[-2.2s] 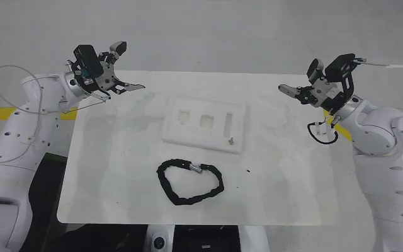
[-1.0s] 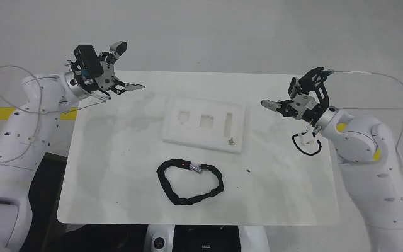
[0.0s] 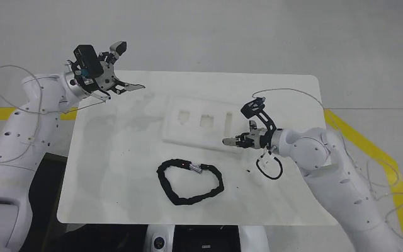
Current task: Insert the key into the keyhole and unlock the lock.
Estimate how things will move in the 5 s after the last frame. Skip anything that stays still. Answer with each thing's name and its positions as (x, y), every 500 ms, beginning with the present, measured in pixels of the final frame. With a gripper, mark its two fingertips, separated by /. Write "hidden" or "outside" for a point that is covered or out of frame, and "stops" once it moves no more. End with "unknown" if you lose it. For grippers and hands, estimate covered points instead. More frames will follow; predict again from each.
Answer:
small metal key: hidden hidden hidden hidden hidden hidden hidden (234, 141) (241, 142) (248, 143) (259, 143)
robot's right gripper: (222, 142)/(246, 127) (210, 150)/(235, 135) (210, 149)/(235, 135) (210, 146)/(238, 136) (217, 144)/(232, 140) (224, 142)/(231, 140) (227, 142)/(230, 141) (230, 139)/(231, 139) (235, 134)/(236, 134) (242, 140)/(243, 140) (262, 144)/(262, 143)

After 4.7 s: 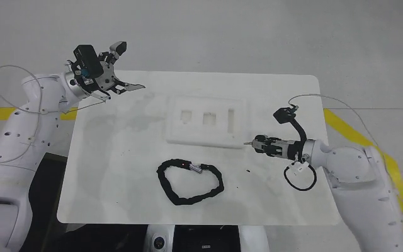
small metal key: (251, 144) (265, 142) stops
robot's left gripper: (124, 41)/(144, 88) (124, 41)/(145, 88) (167, 84)/(170, 130) (190, 116)/(183, 160) (193, 121)/(185, 164) (196, 127)/(186, 169) (199, 146)/(184, 184) (201, 152)/(185, 188) (199, 160)/(192, 177) (199, 157)/(193, 173) (201, 163)/(200, 164)
robot's right gripper: (251, 143)/(251, 143) (266, 142)/(266, 142) stops

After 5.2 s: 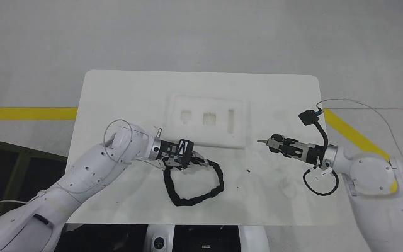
small metal key: (265, 142) (247, 149) (229, 155) (220, 154) (218, 153) (217, 152) (216, 152) (216, 151) (216, 149) stops
black chain lock: (193, 180) (196, 176) (200, 171) stops
robot's left gripper: (203, 161)/(203, 162) (203, 155)/(203, 156) (207, 150)/(207, 152) stops
robot's right gripper: (266, 141)/(266, 141) (242, 156)/(242, 156) (227, 159)/(227, 159) (220, 155)/(220, 155) (218, 154)/(218, 154) (218, 152)/(218, 152) (218, 151)/(218, 151) (216, 151)/(216, 150) (217, 148)/(217, 148) stops

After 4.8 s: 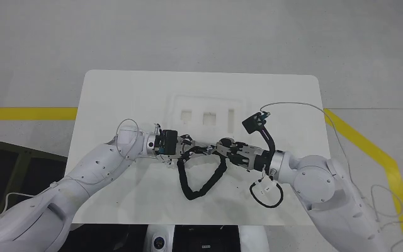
robot's right gripper: (215, 147)/(216, 146) (215, 146)/(215, 146) (215, 146)/(216, 146) (215, 147)/(216, 147) (214, 148)/(215, 148) (212, 150)/(212, 149) (208, 154)/(217, 148) (222, 145)/(229, 141) (224, 143)/(224, 143) (221, 145)/(221, 145) (216, 146)/(216, 146)

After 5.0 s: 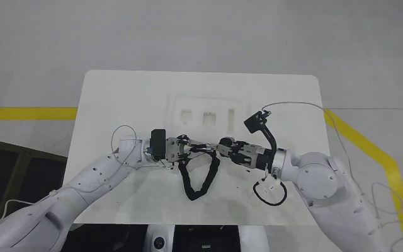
robot's left gripper: (206, 147)/(206, 148) (207, 148)/(207, 149) (205, 141)/(205, 142) (201, 139)/(201, 140) (203, 142)/(203, 143) (205, 143)/(205, 144) (204, 143)/(204, 144) (204, 144)/(204, 145) stops
robot's right gripper: (216, 146)/(216, 146) (215, 145)/(215, 145) (224, 151)/(238, 130) (232, 160)/(245, 128) (230, 171)/(239, 125) (220, 164)/(234, 120) (219, 148)/(225, 131) (215, 150)/(218, 140) (213, 152)/(215, 143) (210, 152)/(212, 146) (208, 150)/(208, 149)

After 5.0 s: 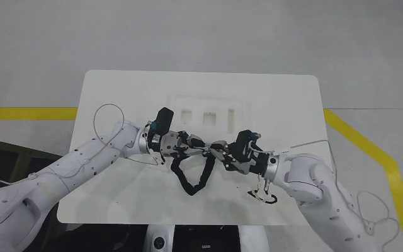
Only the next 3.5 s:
small metal key: (214, 147) (213, 146) (204, 135) (196, 131) stops
black chain lock: (193, 168) (192, 167) (189, 163) (184, 161) stops
robot's left gripper: (205, 147)/(205, 148) (204, 147)/(204, 148) (192, 135)/(191, 136) (182, 128)/(182, 131) (175, 97)/(180, 135) (147, 62)/(160, 105) (132, 55)/(148, 98) (132, 55)/(148, 98)
robot's right gripper: (208, 150)/(208, 149) (209, 147)/(209, 146) (212, 151)/(223, 130) (235, 148)/(252, 123) (255, 130)/(274, 108) (282, 98)/(315, 77) (284, 89)/(322, 65) (284, 89)/(322, 65)

